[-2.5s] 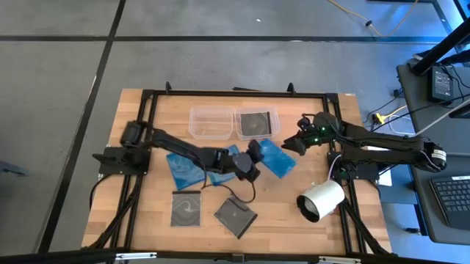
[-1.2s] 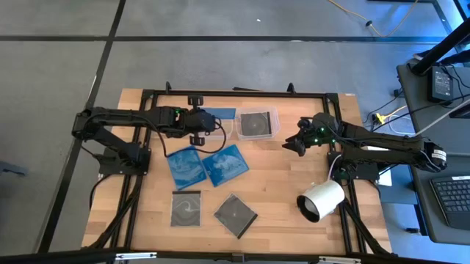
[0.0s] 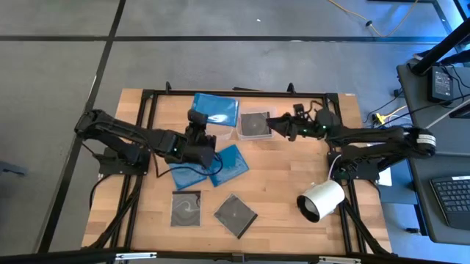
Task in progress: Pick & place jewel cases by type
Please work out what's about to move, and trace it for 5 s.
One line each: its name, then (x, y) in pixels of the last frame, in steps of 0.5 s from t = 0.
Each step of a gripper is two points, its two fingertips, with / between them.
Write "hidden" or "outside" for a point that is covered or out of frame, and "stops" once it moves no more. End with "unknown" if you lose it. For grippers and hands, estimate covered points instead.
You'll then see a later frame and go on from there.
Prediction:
blue jewel case: (215, 109) (217, 111) (219, 116) (219, 116) (219, 116) (219, 116) (219, 115) (219, 115) (220, 115) (220, 118) (220, 111)
robot's left gripper: (207, 115)/(207, 115) (211, 119)/(211, 119) (212, 124)/(212, 124) (212, 124)/(212, 124) (212, 124)/(212, 124) (212, 124)/(212, 124) (212, 124)/(212, 124) (212, 124)/(212, 124) (213, 125)/(213, 126) (218, 138)/(216, 143) (214, 155)/(212, 164)
robot's right gripper: (266, 124)/(265, 120) (244, 117)/(244, 112) (244, 110)/(245, 107) (244, 110)/(245, 109) (237, 113)/(238, 112) (236, 113)/(236, 112) (235, 109)/(235, 109) (234, 110)/(235, 109) (235, 110)/(235, 109) (235, 110)/(235, 110) (235, 107)/(235, 105)

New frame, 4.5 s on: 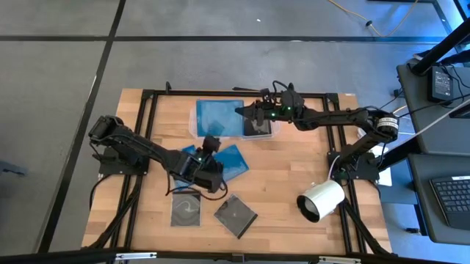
blue jewel case: (220, 118) (220, 111) (214, 110) (211, 111) (211, 113) (213, 116) (211, 122) stops
robot's left gripper: (218, 138)/(216, 143) (214, 155)/(212, 164) (207, 134)/(207, 143) (203, 128)/(205, 136) (203, 128)/(204, 136) (203, 129)/(204, 137) (202, 129)/(203, 138) (203, 135)/(203, 143) (210, 151)/(210, 157) (213, 154)/(214, 158) (212, 153)/(214, 160)
robot's right gripper: (235, 110)/(235, 110) (235, 107)/(235, 105) (227, 108)/(228, 106) (216, 111)/(217, 110) (219, 113)/(220, 111) (222, 109)/(226, 104) (218, 106)/(223, 100) (233, 147)/(234, 140) (239, 160)/(239, 152) (237, 172)/(236, 164) (236, 175)/(235, 166)

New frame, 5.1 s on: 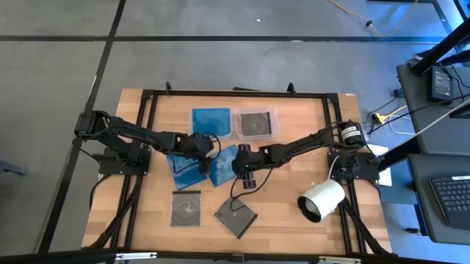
blue jewel case: (225, 165) (226, 164) (228, 163) (229, 163) (230, 164) (230, 164) (230, 164) (232, 162) (235, 157) (237, 154) (237, 153)
robot's left gripper: (211, 151)/(214, 159) (210, 153)/(215, 159) (214, 155)/(219, 161) (218, 160)/(222, 165) (218, 161)/(221, 166) (217, 161)/(221, 166) (217, 161)/(221, 166) (219, 157)/(222, 161) (220, 153)/(222, 158) (222, 154)/(224, 158) (223, 152)/(225, 156)
robot's right gripper: (236, 175)/(235, 166) (237, 178)/(235, 170) (245, 173)/(243, 166) (244, 173)/(242, 165) (242, 173)/(240, 165) (241, 171)/(240, 165) (241, 169)/(240, 166) (244, 166)/(243, 164) (248, 157)/(248, 155) (250, 152)/(250, 151) (251, 150)/(251, 149)

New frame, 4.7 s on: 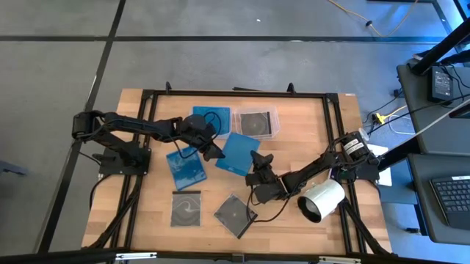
blue jewel case: (238, 154) (237, 153) (236, 151) (234, 149) (230, 150) (230, 146) (231, 146) (230, 144) (223, 132) (214, 120) (210, 118)
robot's left gripper: (223, 154)/(226, 158) (221, 149)/(223, 154) (216, 142)/(218, 146) (216, 142)/(219, 144) (220, 146)/(221, 148) (220, 146)/(221, 147) (220, 147)/(221, 148) (220, 144)/(220, 145) (217, 131)/(217, 132) (205, 108)/(205, 109) (204, 112)/(204, 113)
robot's right gripper: (250, 152)/(251, 150) (249, 151)/(250, 150) (250, 150)/(250, 149) (250, 146)/(251, 145) (243, 146)/(244, 144) (244, 144)/(244, 143) (237, 151)/(239, 145) (238, 158)/(242, 150) (244, 162)/(249, 154) (245, 158)/(251, 151) (245, 152)/(251, 145)

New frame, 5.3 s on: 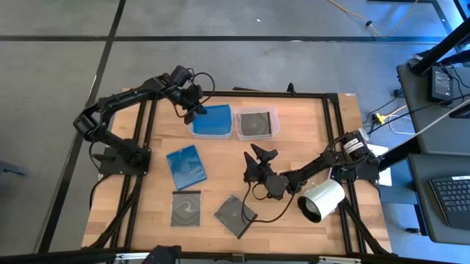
robot's left gripper: (206, 113)/(206, 113) (206, 113)/(206, 114) (209, 116)/(209, 117) (207, 111)/(207, 115) (200, 104)/(201, 109) (192, 123)/(193, 128) (177, 143)/(180, 146) (175, 154)/(177, 158) (180, 161)/(183, 163) (176, 169)/(180, 169) (169, 173)/(173, 173)
robot's right gripper: (245, 152)/(251, 145) (245, 152)/(251, 144) (245, 152)/(251, 145) (245, 152)/(251, 145) (245, 152)/(251, 145) (230, 154)/(237, 143) (223, 161)/(225, 148) (223, 168)/(223, 155) (221, 169)/(223, 158) (219, 169)/(221, 159) (210, 168)/(215, 160)

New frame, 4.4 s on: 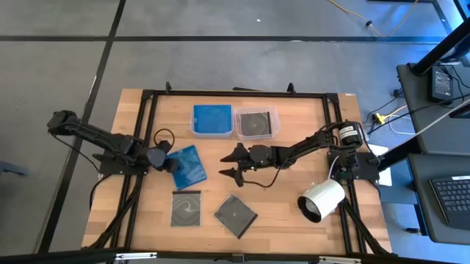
blue jewel case: (187, 168) (187, 168) (187, 168) (187, 167) (189, 165) (191, 164) (192, 161) (194, 159) (196, 157) (194, 142) (194, 138)
robot's left gripper: (177, 168)/(180, 169) (170, 173)/(174, 173) (165, 171)/(170, 171) (167, 169)/(172, 168) (178, 171)/(182, 169) (184, 167)/(187, 165) (187, 166)/(189, 165) (190, 163)/(190, 163) (193, 162)/(193, 162) (192, 146)/(192, 146) (193, 139)/(193, 139)
robot's right gripper: (219, 172)/(220, 161) (211, 168)/(216, 159) (203, 174)/(209, 166) (202, 175)/(208, 167) (203, 178)/(209, 169) (204, 179)/(209, 170) (204, 179)/(208, 170) (205, 170)/(210, 159) (221, 150)/(229, 141) (236, 148)/(245, 139) (226, 165)/(229, 151)

